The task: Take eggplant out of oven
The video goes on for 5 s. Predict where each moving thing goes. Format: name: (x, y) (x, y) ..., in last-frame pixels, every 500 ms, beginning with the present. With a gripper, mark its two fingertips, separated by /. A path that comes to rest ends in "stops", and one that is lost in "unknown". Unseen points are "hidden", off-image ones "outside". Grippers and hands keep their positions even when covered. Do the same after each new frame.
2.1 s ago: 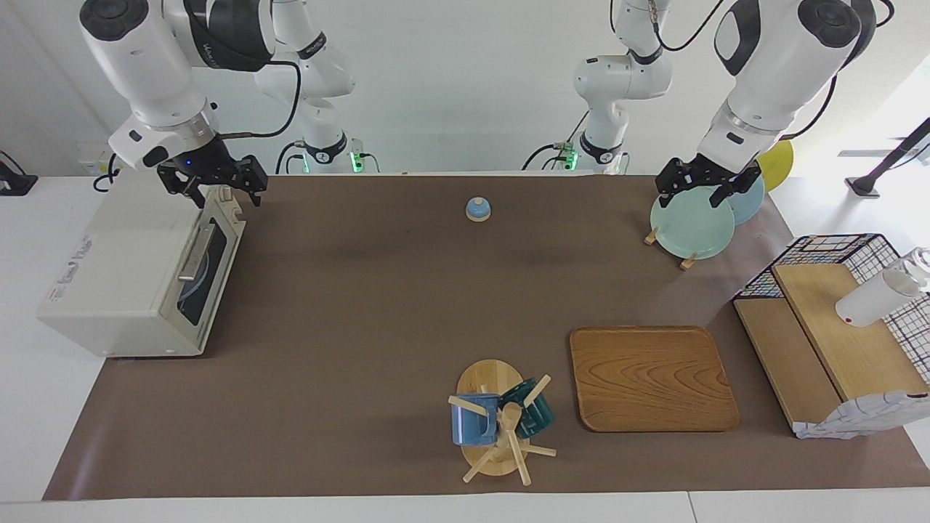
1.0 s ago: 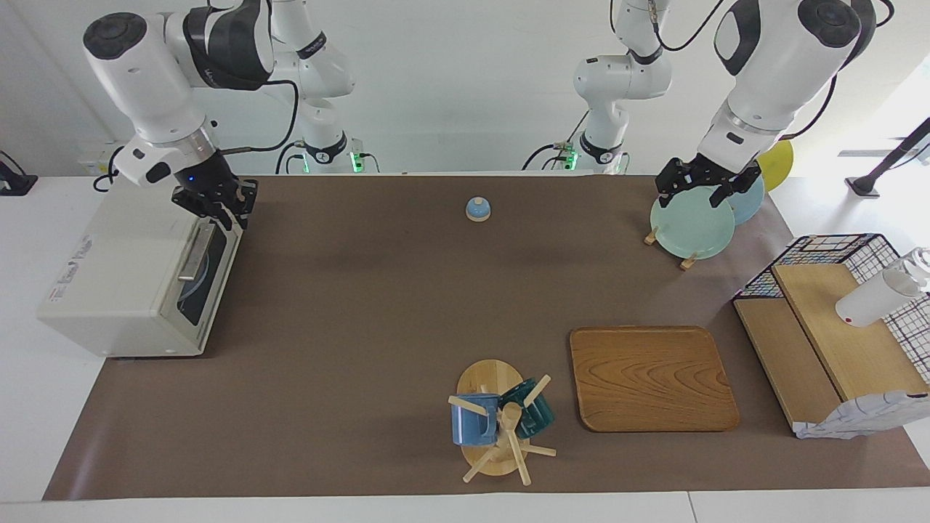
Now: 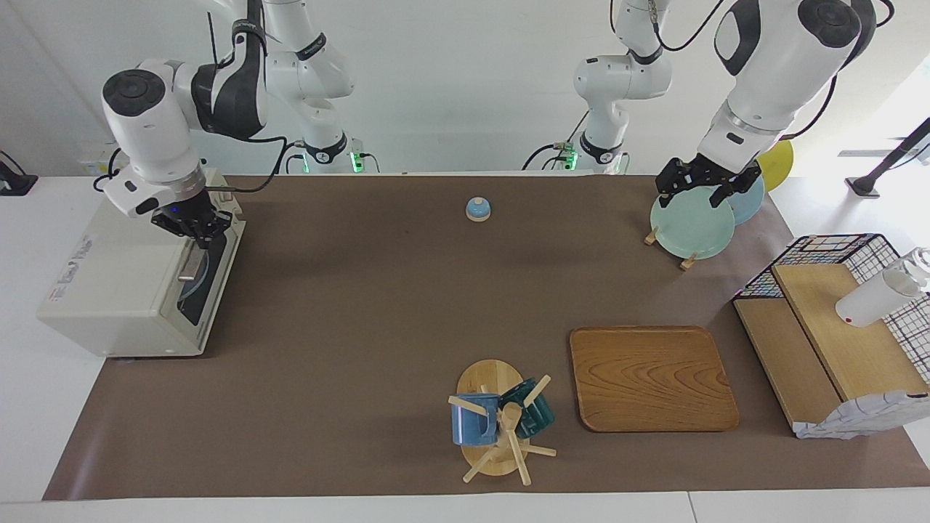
oven door with glass window: (206, 276) (206, 276) (207, 275) (216, 276) (238, 282) (248, 286) (252, 290) stops
light blue plate: (177, 270) (177, 270) (177, 270) (181, 270) (193, 270) (200, 271) (205, 272) stops
robot's right gripper: (203, 246)/(203, 246) (199, 247)/(199, 247) (201, 248)/(201, 248) (223, 253)/(223, 252) (277, 281)/(278, 281) (290, 292)/(291, 292) (294, 297)/(295, 297) (309, 293)/(309, 293) (286, 269)/(294, 269) (242, 261)/(250, 261) (235, 268)/(245, 268)

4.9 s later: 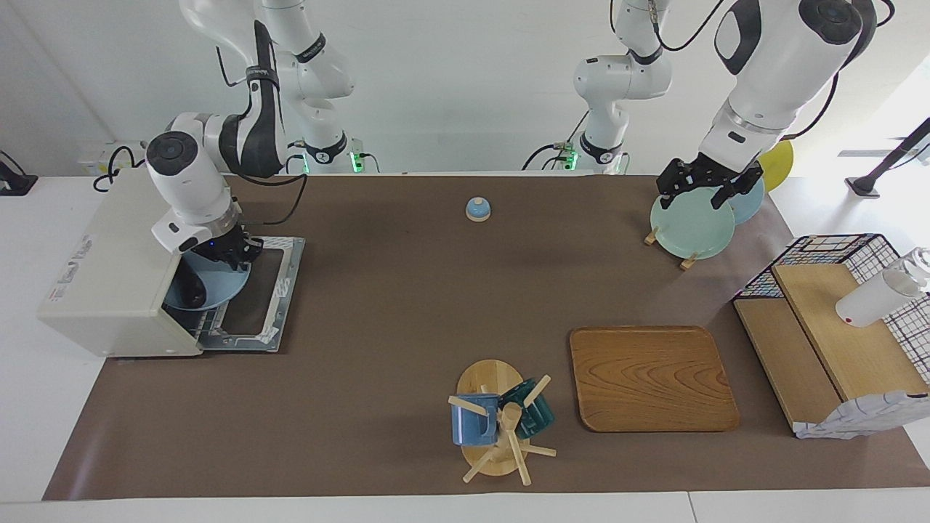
light blue plate: (209, 273) (209, 273) (209, 273) (209, 273) (209, 273) (209, 273) (206, 275) (261, 283) (404, 276) (475, 275) (469, 285)
dark purple eggplant: (186, 280) (186, 280) (186, 280) (186, 280) (186, 280) (186, 280) (186, 280) (239, 289) (387, 283) (466, 274) (455, 283)
robot's right gripper: (235, 268)/(244, 268) (237, 268)/(246, 268) (241, 268)/(251, 268) (252, 270)/(261, 269) (242, 269)/(267, 268) (239, 271)/(256, 270) (246, 270)/(248, 270) (302, 266)/(303, 266) (443, 267)/(444, 267) (511, 274)/(512, 274) (499, 287)/(514, 287)

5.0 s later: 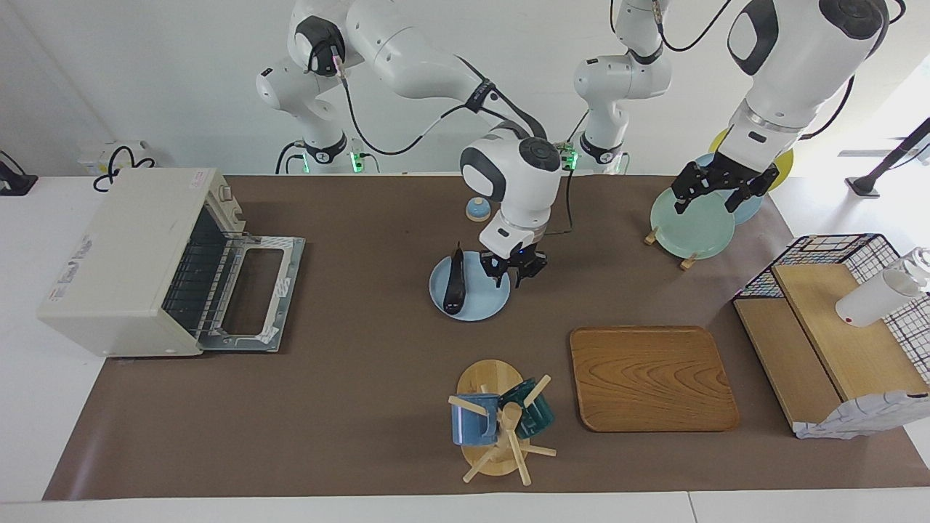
oven door with glass window: (254, 292) (254, 292) (254, 292) (254, 292) (254, 292) (254, 292) (245, 286) (226, 278) (208, 276) stops
dark purple eggplant: (455, 283) (455, 283) (455, 283) (455, 283) (455, 283) (455, 283) (457, 283) (470, 284) (497, 286) (619, 323) (655, 369)
robot's left gripper: (682, 211)/(729, 208) (677, 213)/(725, 211) (592, 240)/(637, 244) (485, 269)/(526, 271) (448, 280)/(486, 283) (442, 282)/(479, 286) (443, 283)/(474, 287) (451, 286)/(466, 288) (490, 287)/(507, 288) (614, 323)/(632, 322) (646, 368)/(662, 366)
robot's right gripper: (499, 287)/(514, 287) (429, 279)/(435, 278) (340, 292)/(341, 292) (308, 294)/(308, 294) (302, 292)/(302, 292) (296, 291)/(297, 291) (290, 281)/(290, 281) (243, 254)/(244, 254) (204, 243)/(204, 243) (205, 224)/(218, 223) (216, 216)/(237, 214)

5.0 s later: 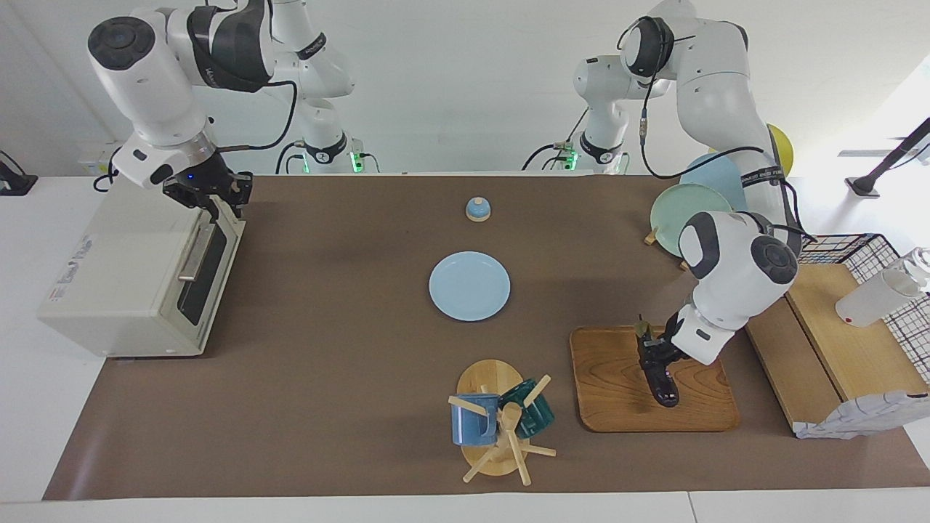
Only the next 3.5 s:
dark purple eggplant: (655, 369) (649, 375) (631, 377) (604, 379) (595, 378) stops
robot's left gripper: (646, 368)/(662, 366) (638, 374)/(655, 373) (638, 370)/(677, 367) (678, 307)/(722, 305) (683, 224)/(731, 222) (670, 211)/(717, 209) stops
robot's right gripper: (216, 216)/(237, 214) (207, 221)/(253, 217) (195, 221)/(247, 218) stops

